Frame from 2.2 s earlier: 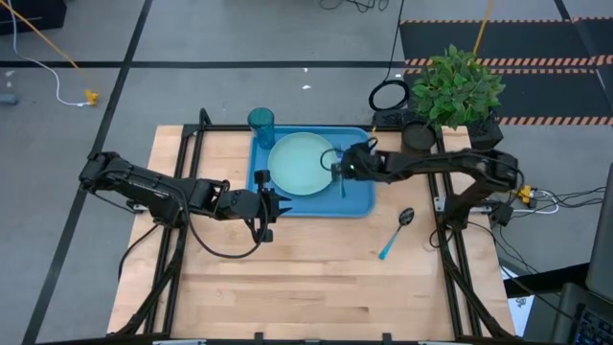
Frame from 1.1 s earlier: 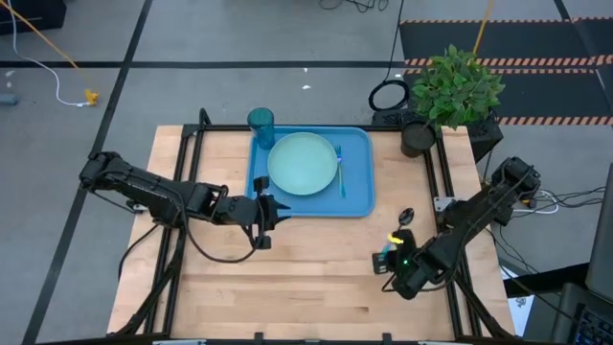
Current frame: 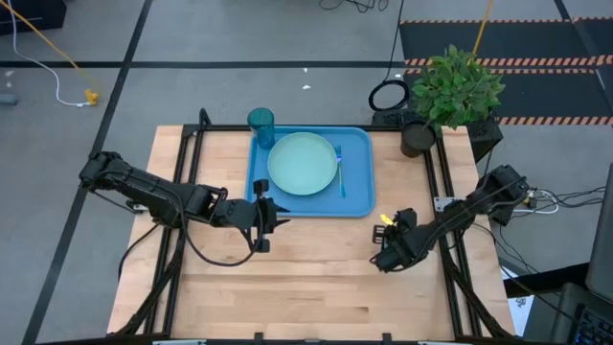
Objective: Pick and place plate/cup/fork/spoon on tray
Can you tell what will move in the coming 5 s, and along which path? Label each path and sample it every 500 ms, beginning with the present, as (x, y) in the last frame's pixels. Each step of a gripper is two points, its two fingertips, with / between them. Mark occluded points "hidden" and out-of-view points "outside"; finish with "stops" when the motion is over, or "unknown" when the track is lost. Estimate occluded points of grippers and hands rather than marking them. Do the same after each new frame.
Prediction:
spoon with teal handle: (397, 233) (397, 233) (396, 231) (395, 227) (387, 217) (368, 193) (357, 169) (355, 163) (352, 166) stops
robot's left gripper: (290, 212)/(290, 220) (291, 212)/(291, 220) (291, 207)/(291, 215) (292, 205)/(292, 213) (292, 202)/(292, 209) (292, 199)/(292, 206) stops
robot's right gripper: (391, 231)/(399, 232) (391, 229)/(398, 230) (394, 225)/(395, 225) (394, 223)/(394, 223) (387, 214)/(387, 214) (364, 189)/(364, 189) (353, 164)/(353, 164) stops

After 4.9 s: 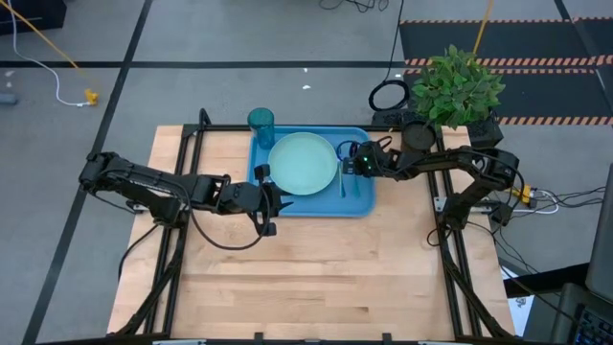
robot's left gripper: (292, 194)/(293, 202) (292, 195)/(293, 202) (292, 195)/(293, 202) (292, 195)/(293, 202) (277, 201)/(278, 208) (270, 213)/(271, 220) (271, 217)/(271, 217) (257, 216)/(257, 216) (248, 217)/(248, 218) (247, 214)/(247, 214) (248, 213)/(248, 213)
robot's right gripper: (351, 165)/(351, 165) (352, 164)/(352, 164) (351, 164)/(354, 165) (341, 164)/(344, 163) (344, 192)/(344, 192) (354, 215)/(354, 215) (370, 220)/(370, 220) (379, 220)/(379, 220) (379, 220)/(379, 220) (380, 219)/(380, 219) (387, 213)/(387, 213)

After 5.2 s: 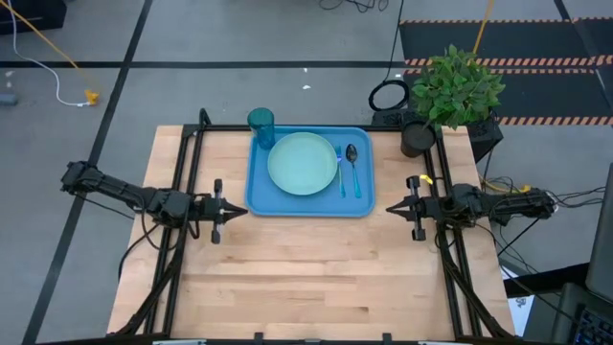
robot's left gripper: (248, 213)/(248, 213) (248, 212)/(248, 213) (248, 213)/(248, 213) (246, 221)/(246, 221) (238, 221)/(238, 222) (236, 214)/(236, 214) (240, 206)/(240, 206) stops

